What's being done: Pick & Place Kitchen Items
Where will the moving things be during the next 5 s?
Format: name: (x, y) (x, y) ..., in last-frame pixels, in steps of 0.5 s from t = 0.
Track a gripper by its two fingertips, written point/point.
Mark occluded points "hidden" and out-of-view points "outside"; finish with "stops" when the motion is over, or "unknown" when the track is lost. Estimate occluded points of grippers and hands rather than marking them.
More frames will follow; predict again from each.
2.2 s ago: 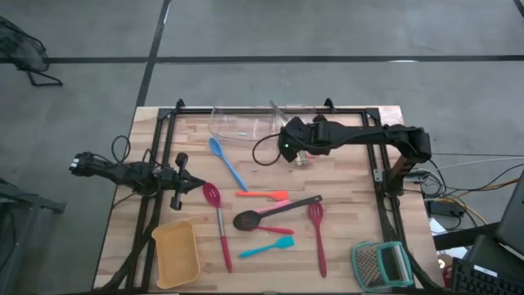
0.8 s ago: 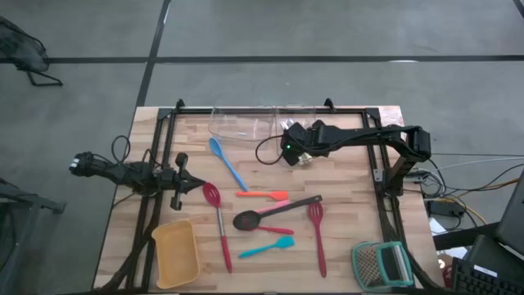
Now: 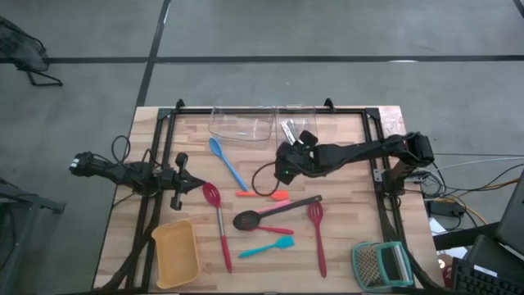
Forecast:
red slotted spoon: (318, 237) (318, 237) (318, 237) (318, 237) (318, 237) (317, 236) (309, 229) (300, 223) (290, 211) (273, 175) (256, 139)
robot's right gripper: (284, 153)/(288, 148) (284, 161)/(284, 161) (301, 202)/(302, 201) (311, 223)/(318, 214) (312, 226)/(321, 217) (313, 230)/(321, 222) (312, 228)/(315, 226) (308, 230)/(309, 229) (282, 210)/(283, 208) (263, 182)/(264, 180) (243, 137)/(244, 135)

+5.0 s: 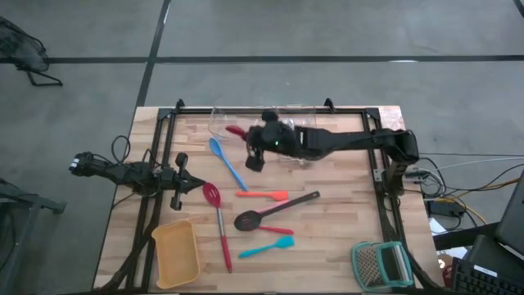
red slotted spoon: (256, 139) (252, 133) (248, 126) (243, 120) (242, 125) stops
robot's right gripper: (243, 137)/(244, 135) (240, 112)/(241, 111) (243, 117)/(244, 115) (241, 118)/(242, 112) (242, 125)/(244, 116) (238, 149)/(241, 141) (243, 175)/(245, 168) (255, 189)/(257, 181) (258, 191)/(260, 185) (268, 194)/(269, 190) (272, 207)/(272, 203)

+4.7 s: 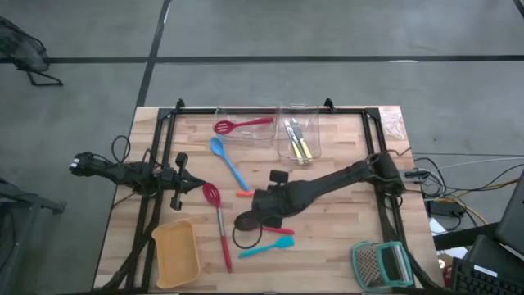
black slotted spoon: (274, 211) (274, 211) (274, 211) (274, 211) (273, 208) (272, 206) (271, 204) (268, 206) (268, 206) (267, 206) (264, 200)
robot's right gripper: (267, 198)/(268, 194) (278, 208)/(278, 202) (280, 215)/(279, 203) (283, 214)/(283, 203) (284, 210)/(284, 203) (282, 209)/(282, 205) (277, 207)/(277, 204) (274, 207)/(274, 206) (276, 213)/(277, 204) (276, 211)/(277, 204) (275, 207)/(275, 203)

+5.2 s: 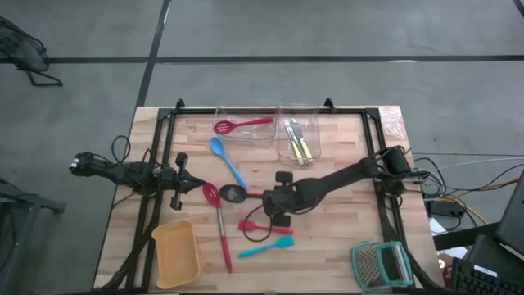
black slotted spoon: (263, 197) (252, 164) (229, 123) (228, 115) (230, 110) stops
robot's right gripper: (273, 200)/(273, 196) (266, 165)/(266, 162) (244, 125)/(244, 121) (244, 114)/(244, 112) (243, 110)/(243, 110) (241, 141)/(241, 141) (231, 168)/(232, 163) (229, 171)/(234, 163) (231, 175)/(235, 167) (233, 176)/(236, 169) (234, 178)/(235, 175)

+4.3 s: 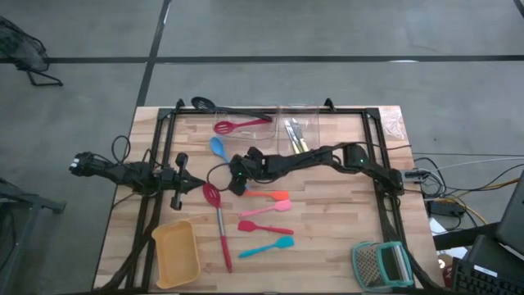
blue spoon: (228, 163) (226, 157) (224, 151) (221, 145) (234, 116) (237, 117) (246, 113) stops
robot's right gripper: (233, 173)/(237, 166) (233, 179)/(236, 173) (235, 177)/(236, 175) (238, 153)/(239, 150) (249, 122)/(250, 120) (249, 126)/(250, 122) (246, 129)/(249, 121) (237, 149)/(241, 138) (224, 175)/(228, 162) (221, 184)/(226, 171) (224, 186)/(228, 174)

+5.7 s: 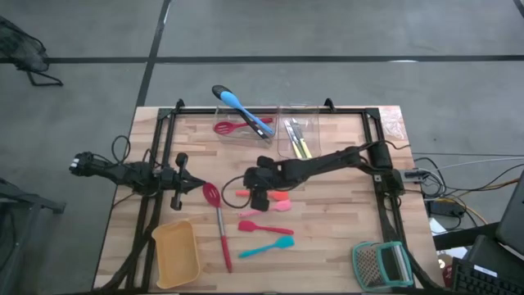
robot's left gripper: (205, 182)/(205, 183) (205, 182)/(205, 183) (205, 182)/(205, 183) (205, 182)/(205, 183) (205, 182)/(205, 183) (205, 182)/(204, 183) (202, 176)/(202, 176) (205, 177)/(205, 181) (207, 177)/(208, 185) (216, 178)/(216, 187) (215, 179)/(215, 187)
robot's right gripper: (250, 190)/(251, 180) (269, 179)/(269, 179) (295, 169)/(295, 169) (318, 164)/(318, 164) (328, 177)/(328, 177) stops

